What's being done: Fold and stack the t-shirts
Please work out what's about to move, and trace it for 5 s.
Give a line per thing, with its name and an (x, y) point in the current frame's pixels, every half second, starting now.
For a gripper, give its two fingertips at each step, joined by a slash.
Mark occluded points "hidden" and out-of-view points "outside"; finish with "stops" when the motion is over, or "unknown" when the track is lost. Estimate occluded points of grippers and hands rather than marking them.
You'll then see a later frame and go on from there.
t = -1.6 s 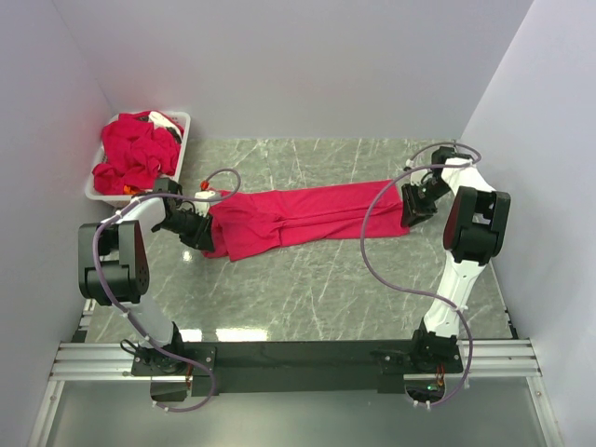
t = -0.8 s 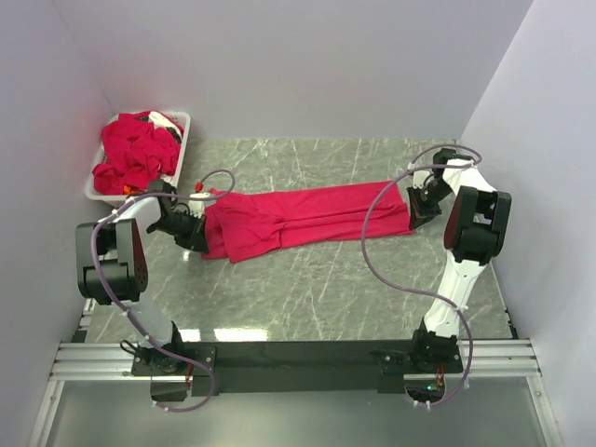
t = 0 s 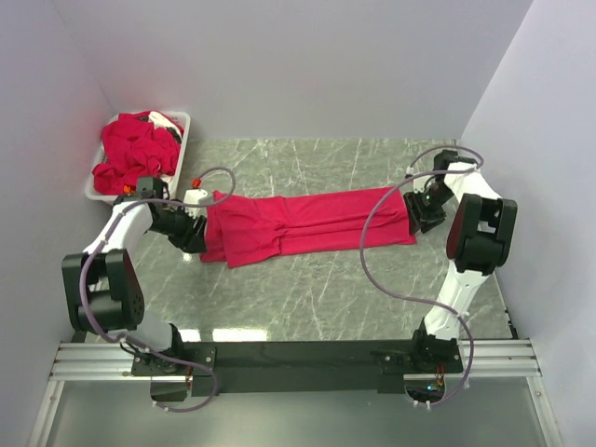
robot's left gripper: (199, 244)/(207, 250) (220, 260)/(228, 264) (231, 263)/(240, 260) (229, 272)/(237, 268) (229, 269)/(236, 265) (228, 267)/(234, 264) (231, 245)/(231, 245) (227, 205)/(227, 205) (229, 215)/(229, 215) (229, 246)/(232, 244) (229, 226)/(238, 224)
robot's right gripper: (411, 234)/(421, 232) (359, 218)/(365, 218) (285, 231)/(293, 232) (273, 248)/(283, 250) (272, 252)/(281, 255) (274, 255)/(278, 256) (270, 243)/(270, 243) (271, 215)/(271, 215) (272, 221)/(272, 221) (278, 235)/(282, 236) (344, 198)/(348, 198)

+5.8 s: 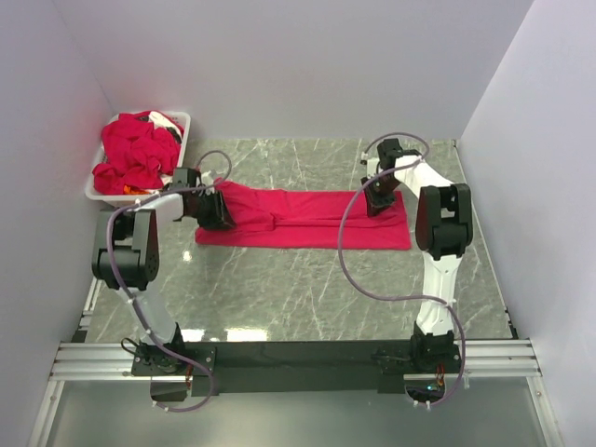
robot's left gripper: (227, 228)/(234, 225) (223, 176)/(232, 176) (255, 198)/(262, 197) (257, 211)/(265, 209) (263, 208)/(270, 205) (268, 203)/(269, 203) (272, 200)/(272, 200) (273, 195)/(273, 195) (272, 196)/(274, 195) (271, 196)/(277, 193) (273, 195)/(278, 192)
robot's right gripper: (369, 217)/(372, 216) (339, 266)/(341, 266) (330, 223)/(336, 221) (325, 253)/(331, 250) (331, 260)/(339, 255) (336, 269)/(344, 263) (335, 274)/(345, 266) (344, 279)/(344, 279) (348, 279)/(348, 279) (353, 275)/(353, 275) (355, 278)/(355, 278)

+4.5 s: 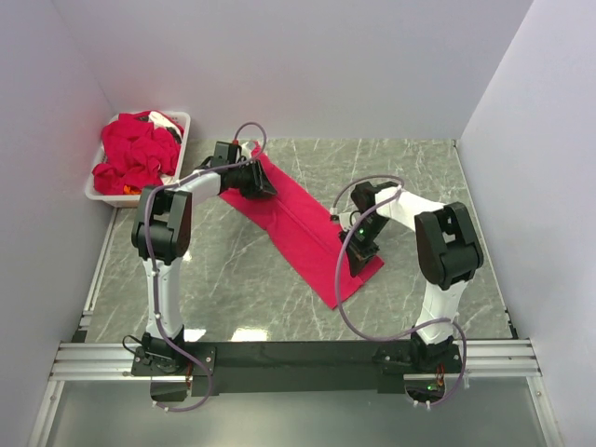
red t-shirt: (300, 226) (301, 227) (301, 227) (299, 227) (296, 235) (294, 248) (296, 232) (297, 228) (295, 224) (293, 218) (293, 218)
robot's left gripper: (271, 196)/(277, 193) (273, 195)/(278, 192) (283, 192)/(287, 190) (267, 165)/(272, 164) (252, 189)/(255, 188) (264, 187)/(267, 186) (275, 163)/(287, 163) (258, 146)/(265, 145) (277, 185)/(280, 184) (287, 175)/(294, 173) (242, 167)/(251, 179)
robot's right gripper: (353, 275)/(353, 275) (355, 278)/(355, 278) (355, 278)/(357, 277) (351, 245)/(352, 245) (345, 266)/(345, 266) (329, 294)/(330, 294) (331, 250)/(333, 249) (326, 261)/(326, 261) (315, 276)/(315, 276) (313, 262)/(315, 262) (329, 261)/(335, 250)

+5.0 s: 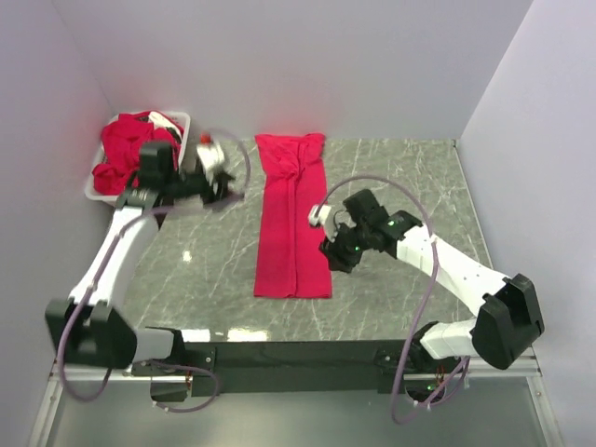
red t-shirt: (293, 218) (293, 218) (293, 218) (293, 219) (293, 222) (293, 221) (294, 213) (294, 204) (294, 199) stops
robot's left gripper: (237, 182)/(245, 197) (250, 283)/(247, 300) (257, 288)/(254, 298) (260, 286)/(257, 295) (258, 298)/(258, 298) (256, 298)/(256, 298) (259, 257)/(259, 257) (261, 223)/(261, 223) (261, 201)/(261, 201) (260, 188)/(260, 201) (256, 223)/(256, 239)
robot's right gripper: (330, 267)/(335, 255) (330, 303)/(328, 291) (322, 297)/(320, 291) (320, 293)/(320, 293) (321, 300)/(321, 300) (325, 301)/(325, 301) (326, 262)/(326, 262) (324, 227)/(324, 227) (318, 208)/(318, 208) (321, 208)/(323, 195) (320, 237)/(321, 222)

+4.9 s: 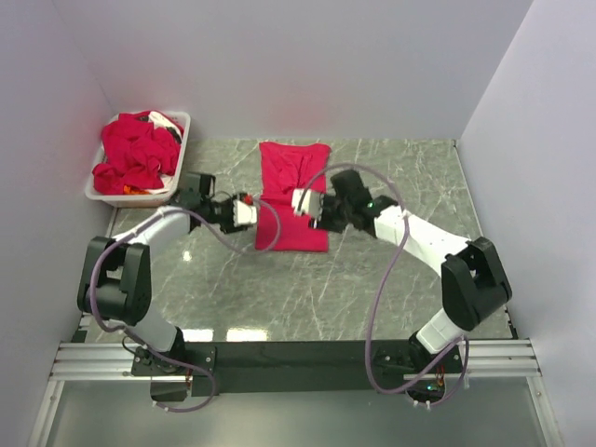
red t-shirt: (293, 197) (293, 197) (293, 197) (291, 223) (290, 245) (290, 235) (290, 231) (290, 244) (290, 292) (292, 284) (292, 284)
robot's left gripper: (253, 210)/(253, 226) (261, 241)/(260, 256) (261, 248)/(261, 248) (259, 275)/(259, 275) (251, 288)/(251, 288) (253, 218)/(253, 218) (264, 190)/(264, 190) (260, 223)/(260, 223) (257, 256)/(257, 256) (249, 233)/(252, 237) (276, 248)/(279, 251)
robot's right gripper: (322, 225)/(324, 210) (317, 257)/(317, 243) (318, 250)/(318, 250) (318, 263)/(318, 263) (325, 283)/(325, 283) (321, 225)/(321, 225) (316, 210)/(316, 210) (316, 222)/(316, 222) (319, 262)/(319, 262) (320, 240)/(322, 237) (313, 266)/(314, 265)

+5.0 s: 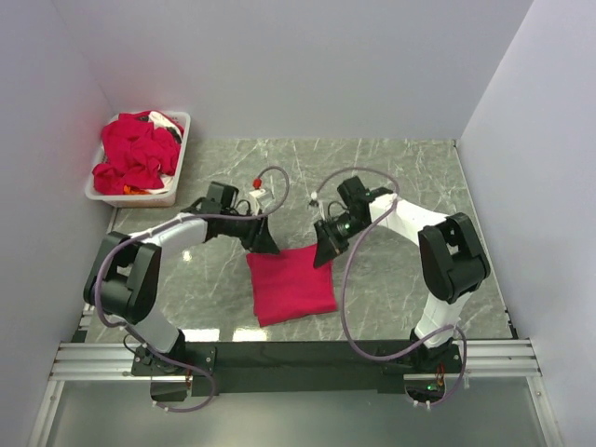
red t-shirt: (292, 284) (291, 275) (291, 267) (292, 258) (293, 249) (295, 249) (296, 244) (297, 241) (327, 236) (387, 218) (416, 188)
robot's left gripper: (276, 248)/(279, 251) (283, 246)/(285, 246) (274, 221)/(277, 221) (282, 243)/(285, 242) (279, 223)/(282, 222) (278, 261)/(280, 259) (270, 234)/(274, 233) (200, 183)/(224, 185) (194, 190)/(220, 190) stops
robot's right gripper: (313, 266)/(314, 266) (313, 268)/(314, 268) (299, 236)/(300, 236) (295, 287)/(296, 288) (291, 260)/(293, 260) (302, 245)/(304, 245) (323, 218)/(327, 219) (281, 256)/(302, 245) (317, 244)/(337, 236) (389, 224)/(406, 221) (410, 191)/(429, 188)

